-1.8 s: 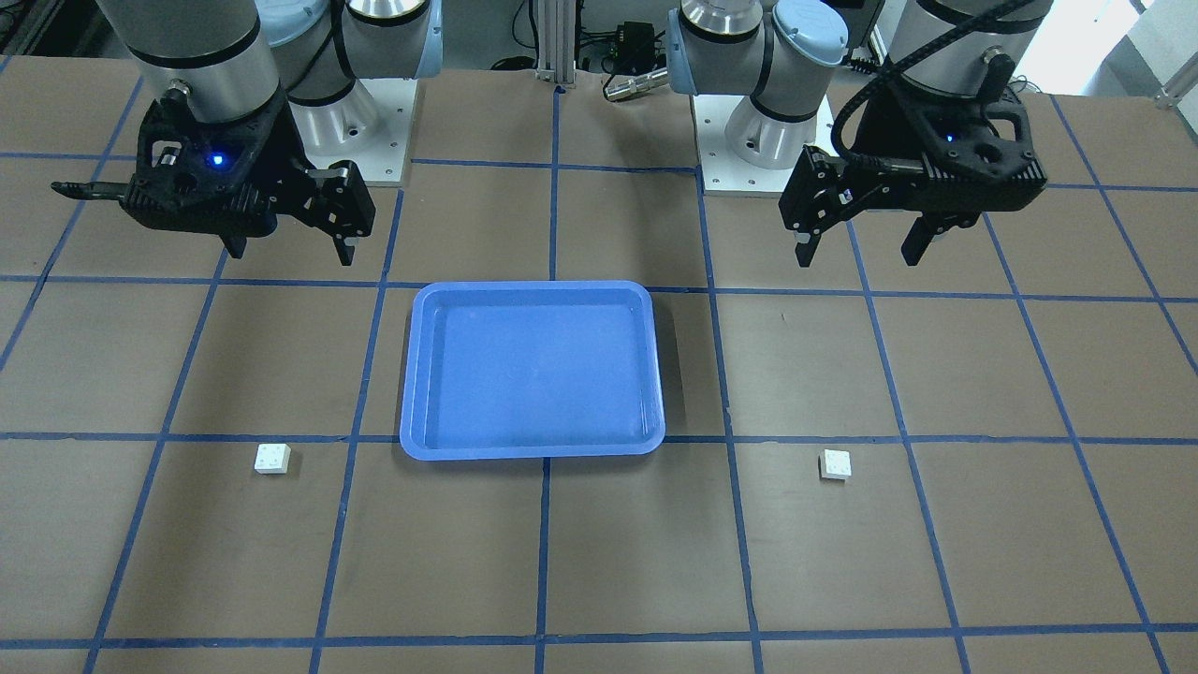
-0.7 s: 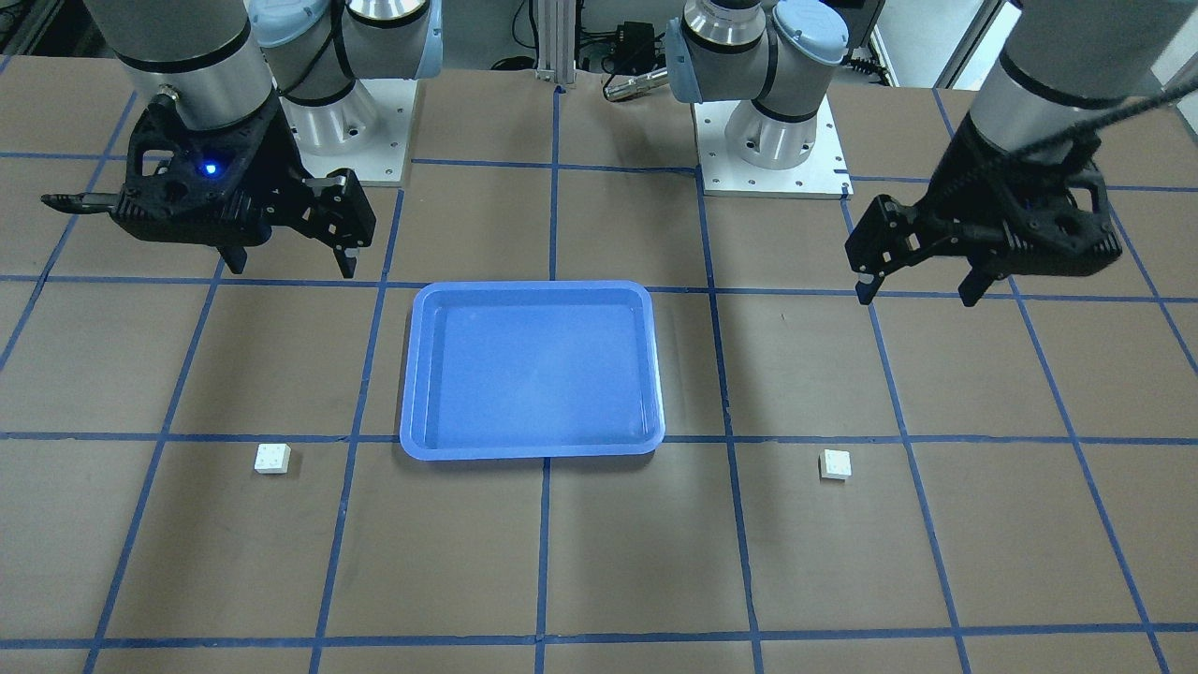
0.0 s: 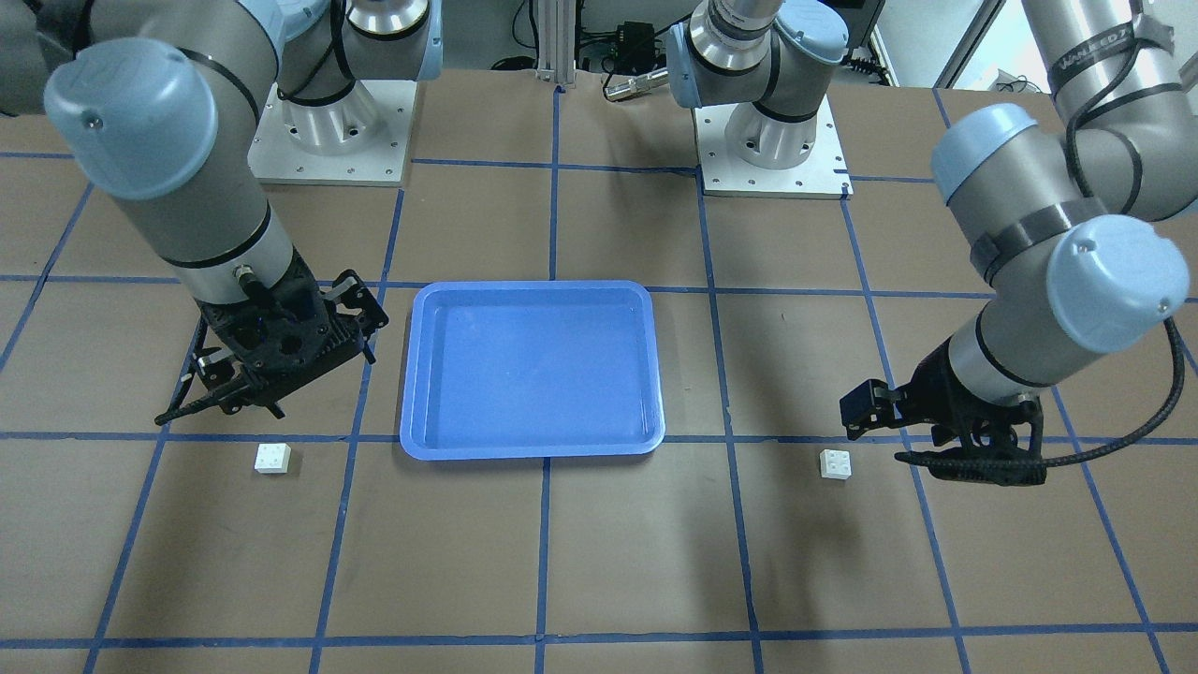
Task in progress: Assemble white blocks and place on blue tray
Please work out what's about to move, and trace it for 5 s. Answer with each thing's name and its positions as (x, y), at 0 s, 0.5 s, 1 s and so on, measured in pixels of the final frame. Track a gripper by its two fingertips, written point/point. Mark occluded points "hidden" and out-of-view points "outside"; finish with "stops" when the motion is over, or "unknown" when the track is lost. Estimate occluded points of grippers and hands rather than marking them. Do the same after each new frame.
small white block: (271, 459) (271, 459) (271, 459) (271, 459) (271, 459) (271, 459) (271, 459) (285, 445) (301, 429) (358, 406) (417, 387)
small white block: (835, 464) (835, 464) (835, 464) (835, 464) (835, 464) (835, 464) (834, 463) (765, 442) (686, 417) (621, 397) (591, 383)
robot's left gripper: (936, 434)/(856, 428) (913, 457)/(845, 451) (890, 459)/(827, 453) (871, 459)/(814, 452) (855, 463)/(812, 457) (843, 464)/(816, 460) (843, 464)/(817, 461) (789, 448)/(763, 450) (691, 412)/(669, 423) (622, 384)/(608, 403) (583, 364)/(578, 387)
robot's right gripper: (368, 355)/(283, 402) (281, 384)/(213, 446) (238, 387)/(191, 455) (240, 396)/(212, 462) (264, 406)/(241, 471) (279, 413)/(259, 475) (286, 424)/(269, 474) (283, 439)/(275, 464) (293, 426)/(284, 452) (354, 398)/(351, 423) (440, 371)/(442, 396)

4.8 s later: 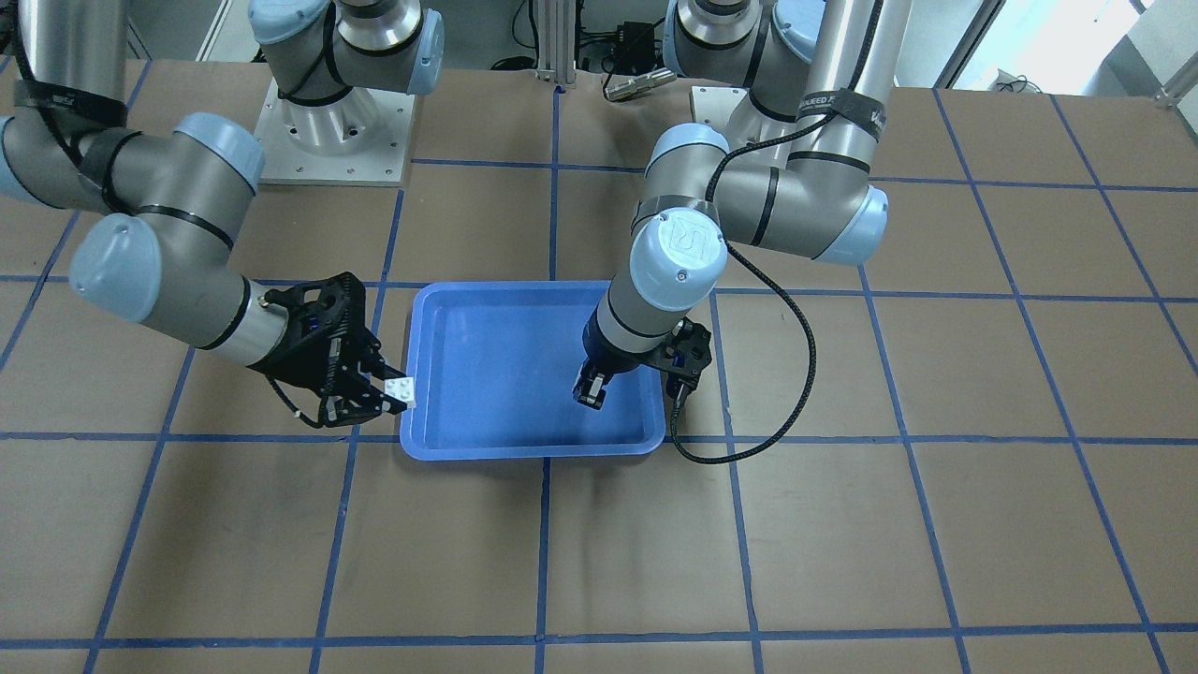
small white block: (399, 391) (436, 383) (472, 374) (482, 371) (489, 368) (492, 366) (505, 361) (521, 359) (530, 363) stops
small white block: (593, 388) (590, 379) (585, 371) (568, 366) (557, 364) stops
robot's left gripper: (591, 373)/(583, 395) (592, 361)/(588, 384) (580, 353)/(578, 376) (561, 346)/(558, 368) (556, 346)/(553, 369) (556, 345)/(553, 372) (555, 341)/(549, 382) (587, 353)/(571, 399) (629, 367)/(588, 410) (632, 372)/(582, 393) (613, 371)/(594, 374)
robot's right gripper: (401, 384)/(401, 408) (455, 366)/(457, 390) (479, 365)/(479, 387) (492, 361)/(493, 383) (493, 359)/(494, 381) (497, 356)/(496, 378) (505, 353)/(503, 374) (531, 352)/(529, 373) stops

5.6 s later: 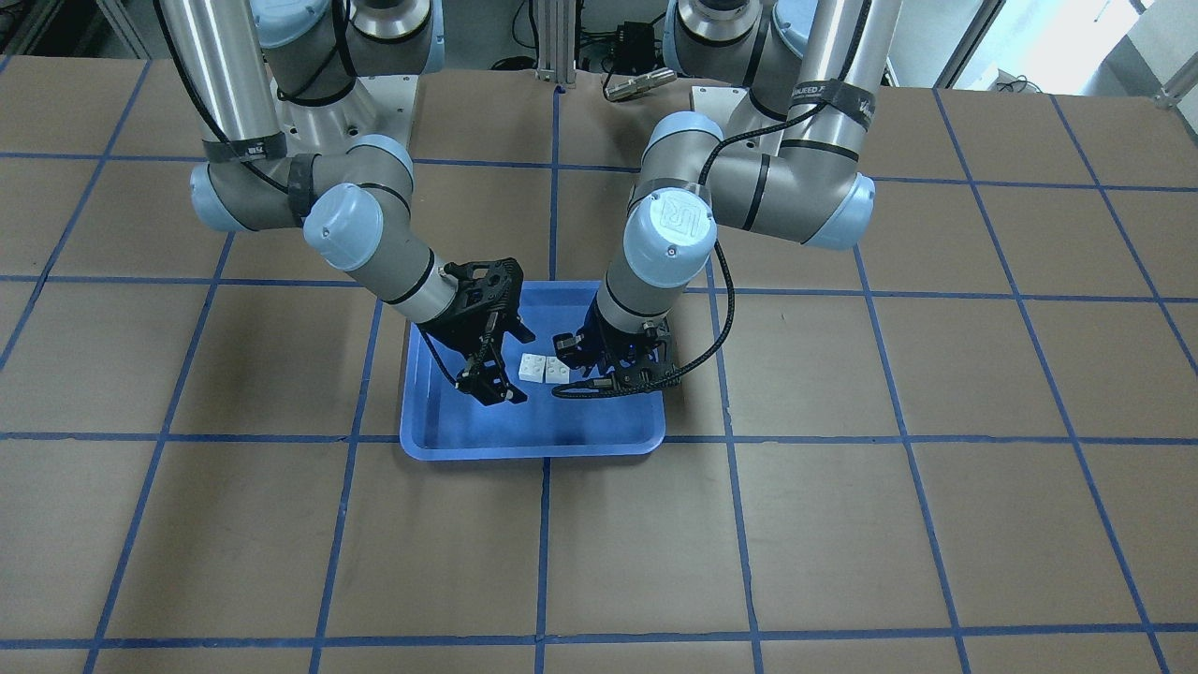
robot's left gripper: (599, 370)/(584, 372) (595, 370)/(580, 372) (584, 364)/(569, 367) (592, 365)/(579, 367) (590, 368)/(580, 369) (583, 368)/(574, 369) (578, 366)/(568, 367) (576, 365)/(566, 366) (591, 376)/(579, 377) (642, 365)/(626, 365) (735, 326)/(716, 326)
robot's right gripper: (532, 344)/(524, 400) (510, 370)/(492, 433) (446, 360)/(417, 430) (373, 341)/(314, 415) (347, 274)/(250, 315) (325, 242)/(215, 265) (320, 259)/(212, 270) (326, 269)/(226, 268) stops

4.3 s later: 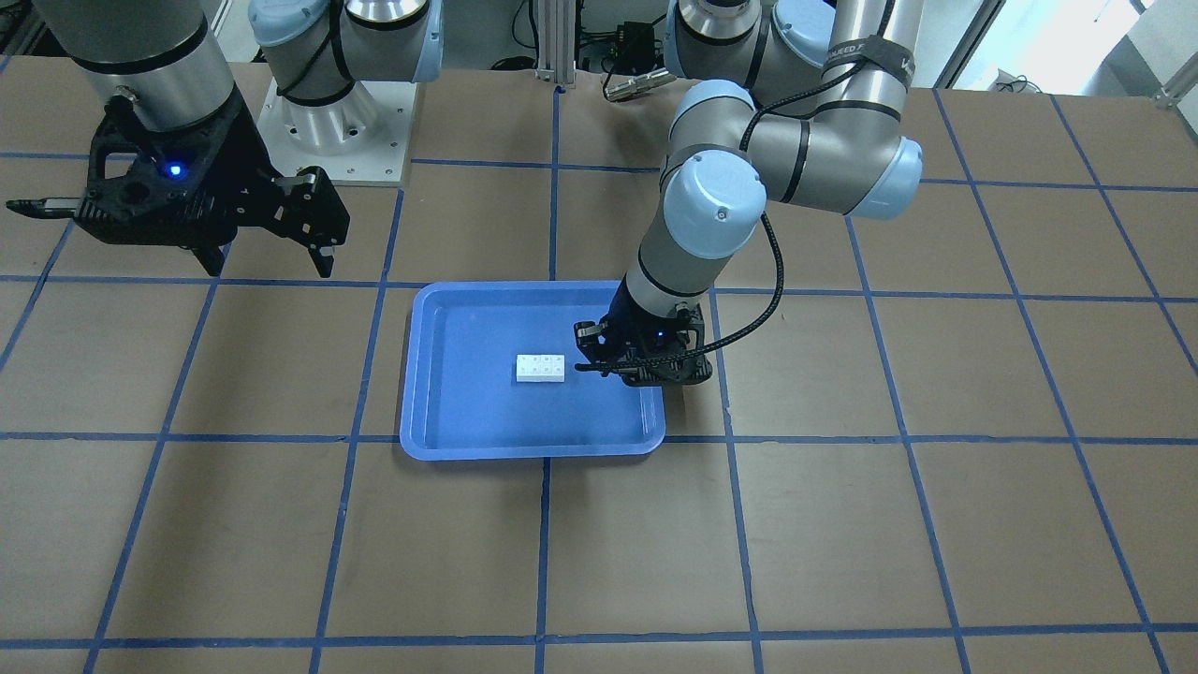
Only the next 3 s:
robot's left gripper: (619, 371)/(604, 372) (702, 342)/(685, 342) (780, 290)/(756, 289) (824, 252)/(791, 253) (868, 243)/(788, 245) (889, 244)/(796, 245) (887, 245)/(795, 245)

